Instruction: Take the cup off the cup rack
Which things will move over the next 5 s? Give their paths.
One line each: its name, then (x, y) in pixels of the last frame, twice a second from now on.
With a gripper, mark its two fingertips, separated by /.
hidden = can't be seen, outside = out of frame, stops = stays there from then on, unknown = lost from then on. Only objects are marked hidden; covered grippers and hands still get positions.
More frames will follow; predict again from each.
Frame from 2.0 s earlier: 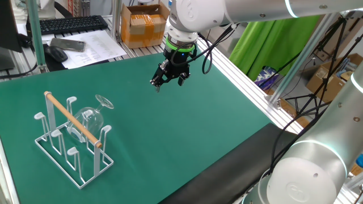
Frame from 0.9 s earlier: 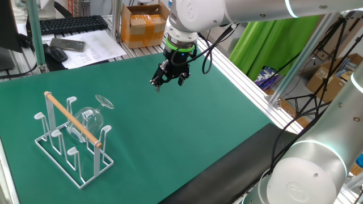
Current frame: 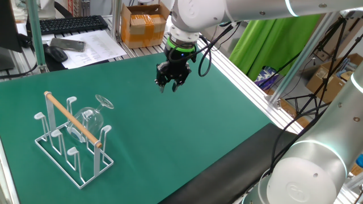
gripper: (159, 91)/(174, 90) (162, 93)/(165, 93) (160, 95)/(160, 95) (152, 109)/(152, 109) (144, 125)/(144, 125) (137, 133)/(137, 133) (130, 134)/(130, 134) (124, 129)/(124, 129) stops

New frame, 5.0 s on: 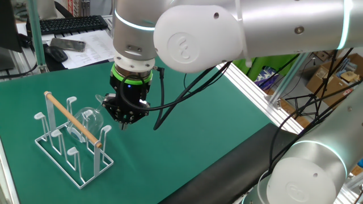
gripper: (122, 128)/(122, 128) (121, 128)/(121, 128) (122, 128)/(122, 128) (122, 128)/(122, 128) (120, 126)/(120, 126) (110, 120)/(110, 120) (104, 116)/(104, 116) (99, 113)/(99, 113) (92, 107)/(92, 107) (90, 103)/(96, 105) (89, 101)/(96, 104)

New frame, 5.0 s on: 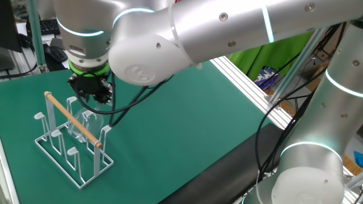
clear wine glass: (88, 120) (89, 120) (89, 119) (89, 118) (90, 117) (90, 116) (90, 115) (89, 113) (88, 112) (87, 109) (88, 107)
gripper: (89, 101)/(97, 103) (87, 99)/(99, 103) (87, 97)/(99, 101) (86, 97)/(98, 101) (85, 96)/(97, 100) (84, 94)/(96, 98) (85, 95)/(97, 99) (84, 96)/(96, 100) (88, 97)/(93, 99) (90, 94)/(93, 94) (90, 91)/(93, 92)

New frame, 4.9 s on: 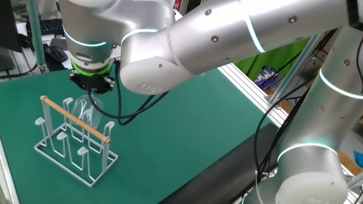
clear wine glass: (88, 108) (89, 103) (96, 95) (100, 92) (108, 89) (116, 85) (120, 85) (123, 85) (125, 88) (125, 94) (125, 96)
gripper: (90, 92)/(93, 93) (92, 86)/(95, 87) (98, 80)/(101, 80) (101, 78)/(104, 78) (108, 75)/(111, 75) (117, 73)/(120, 74) (119, 73)/(122, 73) (123, 75)/(126, 75) (123, 80)/(126, 80) (123, 83)/(126, 83) (123, 85)/(125, 86)

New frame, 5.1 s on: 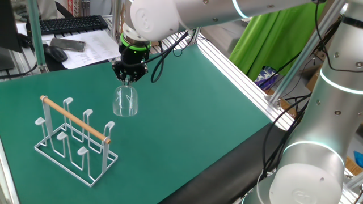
clear wine glass: (125, 97) (124, 97) (125, 97) (124, 96) (124, 95) (125, 97) (127, 96) (128, 98) (129, 100) (131, 102) (131, 104)
gripper: (122, 85)/(125, 86) (122, 86)/(125, 86) (122, 86)/(125, 86) (122, 86)/(125, 86) (122, 86)/(124, 86) (122, 86)/(125, 87) (125, 87)/(127, 87) (126, 88)/(129, 89) (128, 92)/(130, 92) (130, 94)/(133, 95) (131, 96)/(134, 97)

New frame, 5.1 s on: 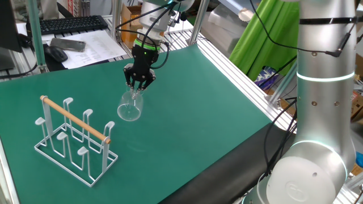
clear wine glass: (131, 104) (129, 107) (127, 108) (126, 110) (124, 112) (123, 113) (121, 115) (120, 116) stops
gripper: (131, 96)/(133, 97) (130, 99)/(133, 99) (129, 102)/(131, 102) (127, 103)/(130, 104) (127, 104)/(129, 105) (126, 105)/(129, 106) (125, 106)/(127, 107) (124, 107)/(126, 108) (123, 107)/(128, 109) (122, 105)/(132, 109) (124, 101)/(137, 105)

